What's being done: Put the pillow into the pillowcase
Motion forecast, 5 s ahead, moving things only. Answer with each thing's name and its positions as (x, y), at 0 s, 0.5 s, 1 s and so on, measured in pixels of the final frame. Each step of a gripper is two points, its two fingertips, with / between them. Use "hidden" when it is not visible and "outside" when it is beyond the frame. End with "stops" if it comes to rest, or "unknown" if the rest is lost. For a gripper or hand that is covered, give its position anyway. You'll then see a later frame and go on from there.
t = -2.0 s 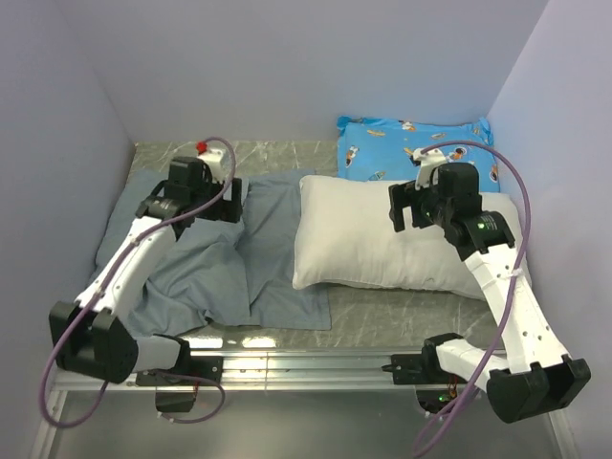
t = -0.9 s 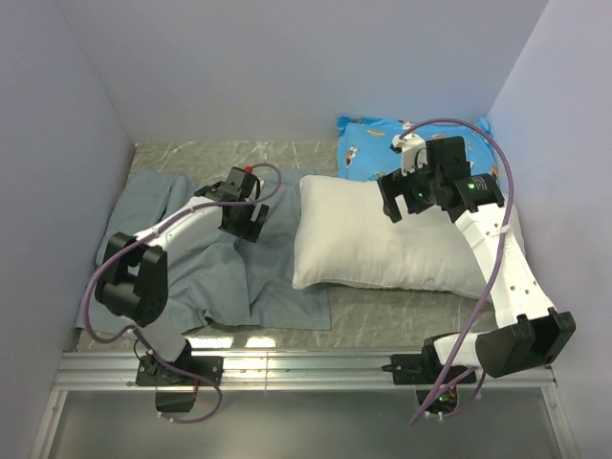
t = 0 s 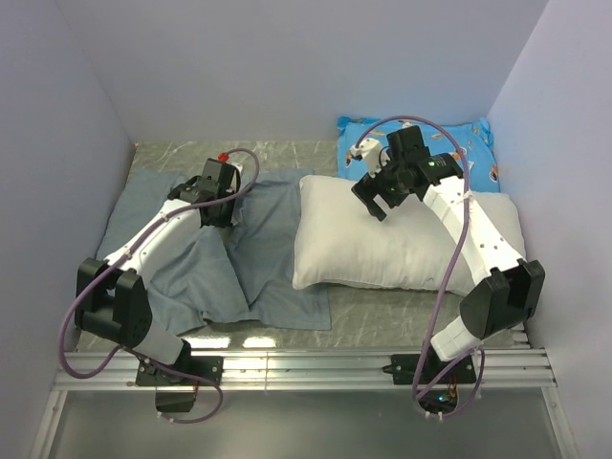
white pillow: (409, 237) (409, 237) (404, 239) (375, 223) (362, 235) (344, 258) (337, 268) (339, 263) (350, 232) (351, 227) (351, 223)
grey-blue pillowcase: (208, 251) (208, 251) (208, 251) (208, 251) (206, 254) (197, 264) (196, 269) (196, 267) (199, 248) (199, 241) (199, 234)
robot's left gripper: (222, 222)/(222, 222) (229, 228)/(229, 228) (234, 229)/(234, 229) (242, 219)/(242, 219) (242, 209)/(242, 209) (235, 204)/(235, 204) (236, 214)/(236, 214) (249, 219)/(249, 219) (251, 225)/(251, 225) (259, 217)/(259, 217) (260, 209)/(260, 209)
robot's right gripper: (371, 212)/(392, 189) (347, 208)/(357, 181) (342, 224)/(342, 224) (329, 184)/(329, 184) (303, 202)/(303, 202) (284, 256)/(284, 256) (274, 268)/(274, 268) (270, 255)/(270, 255) (290, 193)/(290, 193) (287, 182)/(287, 182) (291, 175)/(291, 175)

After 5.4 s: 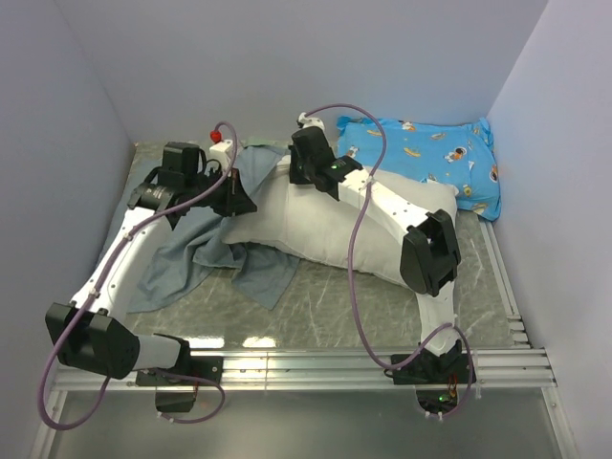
white pillow: (352, 220) (352, 220) (351, 221) (353, 223) (354, 224) (354, 224) (356, 224) (358, 225) (358, 226) (360, 228) (361, 232)
robot's left gripper: (257, 209)/(257, 209) (282, 225)/(282, 225) (280, 216)/(280, 216) (229, 204)/(249, 213) (217, 221)/(236, 236) (258, 231)/(258, 231) (241, 217)/(254, 230) (240, 258)/(246, 275) (255, 193)/(265, 206) (253, 290)/(251, 308) (256, 285)/(252, 304)
robot's right gripper: (295, 173)/(295, 173) (295, 173)/(295, 173) (292, 169)/(292, 169) (290, 165)/(290, 165) (289, 165)/(289, 165) (288, 165)/(288, 165) (276, 167)/(288, 169) (299, 182)/(318, 177) (302, 182)/(324, 178) (308, 207)/(329, 195) (308, 240)/(325, 228)

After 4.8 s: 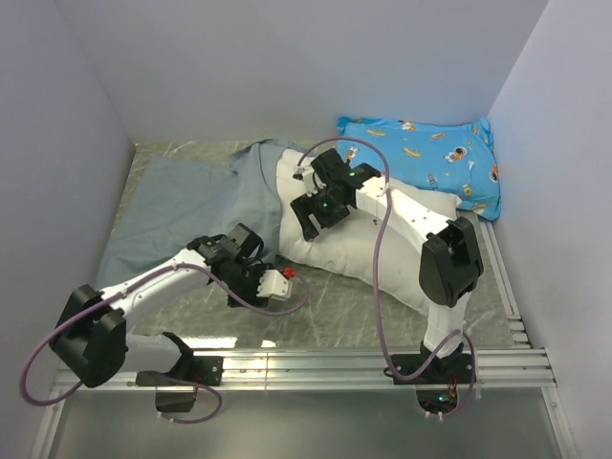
white pillow: (361, 230) (361, 233) (344, 242) (340, 247) (337, 251) (335, 257) (334, 268) (334, 275) (334, 276) (332, 279) (329, 285)
grey-blue pillowcase: (198, 220) (198, 219) (191, 228) (191, 238) (191, 248) (191, 257) (189, 267) (188, 273) (188, 273) (187, 269) (188, 259)
robot's left gripper: (256, 288)/(252, 307) (257, 287)/(256, 289) (322, 288)/(322, 288) (329, 285)/(325, 309) (266, 157)/(284, 170) (250, 165)/(268, 174) (272, 190)/(273, 190) (253, 189)/(270, 195) (251, 203)/(253, 203) (291, 185)/(291, 185) (316, 179)/(316, 179)
robot's right gripper: (306, 239)/(326, 227) (313, 235)/(313, 235) (288, 215)/(288, 215) (294, 266)/(295, 266) (308, 228)/(322, 219) (300, 207)/(321, 198) (303, 221)/(303, 221) (300, 230)/(300, 230) (300, 229)/(300, 229) (293, 221)/(293, 221) (286, 223)/(286, 223)

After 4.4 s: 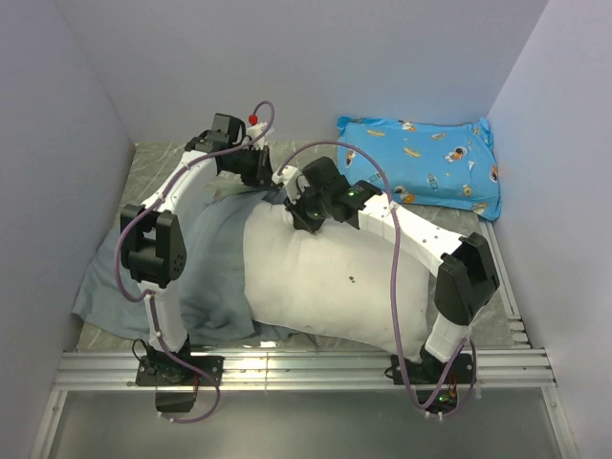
white pillow: (333, 278) (330, 284) (327, 290) (324, 296) (323, 300) (325, 301) (326, 304) (313, 299) (295, 296) stops
grey-blue pillowcase: (186, 271) (188, 261) (189, 251) (190, 241) (191, 238) (193, 234) (194, 229) (205, 215) (218, 195) stops
robot's left gripper: (281, 189)/(281, 189) (311, 171)/(311, 171) (307, 195)/(307, 195) (302, 205)/(302, 205) (300, 206)/(300, 206) (272, 174)/(282, 200) (314, 223)/(307, 260) (288, 241)/(288, 241) (284, 235)/(284, 235) stops
robot's right gripper: (295, 226)/(295, 226) (285, 222)/(285, 222) (296, 227)/(313, 204) (326, 193)/(343, 178) (307, 231)/(313, 215) (315, 223)/(315, 223) (313, 220)/(313, 220) (323, 222)/(323, 222) (330, 224)/(330, 224) (355, 227)/(355, 227) (325, 219)/(339, 204)

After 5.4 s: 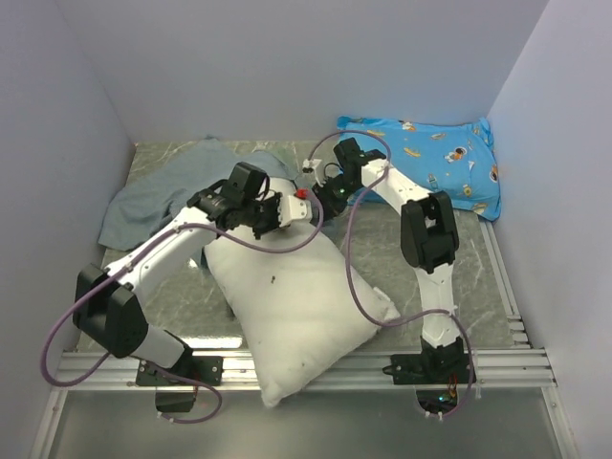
white pillow: (293, 287) (259, 246) (257, 244) (276, 249) (309, 248) (310, 247) (309, 240) (310, 238) (310, 241) (309, 244) (311, 248)
grey-blue pillowcase: (214, 195) (269, 174) (267, 172) (244, 177) (234, 182) (234, 182) (234, 182) (247, 175) (251, 182) (241, 195) (241, 194)
robot's left gripper: (282, 227)/(282, 227) (277, 190)/(277, 190) (271, 193)/(271, 193) (292, 196)/(292, 196) (284, 176)/(311, 177) (246, 152)/(264, 166) (257, 133)/(265, 140) (300, 155)/(300, 155) (317, 192)/(317, 192) (240, 156)/(265, 161) (163, 188)/(189, 181)
robot's right gripper: (320, 221)/(320, 221) (360, 224)/(360, 224) (339, 221)/(340, 220) (361, 195)/(373, 186) (364, 224)/(381, 220) (361, 248)/(381, 248) (363, 250)/(376, 252) (360, 239)/(364, 240) (359, 221)/(362, 221) (342, 206)/(365, 195) (273, 252)/(291, 224)

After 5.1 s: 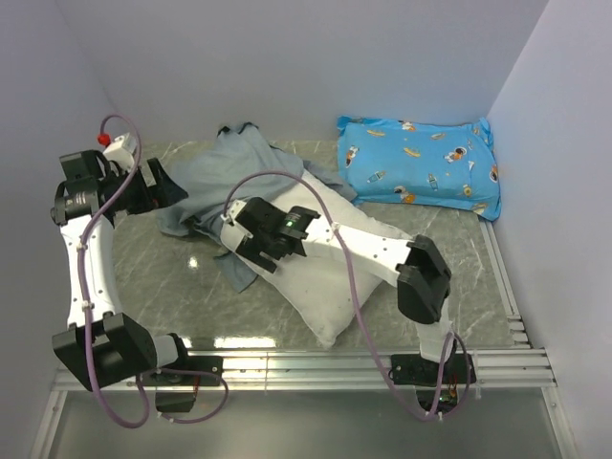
white pillow: (312, 249) (318, 242) (317, 245) (318, 244) (319, 240) (325, 230) (319, 227) (301, 250) (300, 246) (311, 246) (335, 245)
grey-blue pillowcase: (241, 193) (237, 189) (235, 189) (235, 189) (233, 191) (226, 198) (208, 240) (197, 208) (210, 191) (217, 206) (237, 242)
robot's left gripper: (161, 200)/(187, 194) (205, 233)/(219, 242) (213, 201)/(226, 208) (217, 196)/(234, 206) (223, 199)/(223, 199) (280, 209)/(280, 209) (285, 196)/(285, 196) (257, 157)/(277, 164) (209, 195)/(237, 212) (247, 221)/(247, 221) (326, 220)/(326, 220)
robot's right gripper: (270, 259)/(286, 232) (287, 221)/(287, 221) (282, 223)/(282, 223) (283, 222)/(283, 222) (283, 219)/(283, 219) (290, 198)/(290, 198) (279, 202)/(279, 202) (286, 210)/(286, 210) (301, 202)/(301, 202) stops

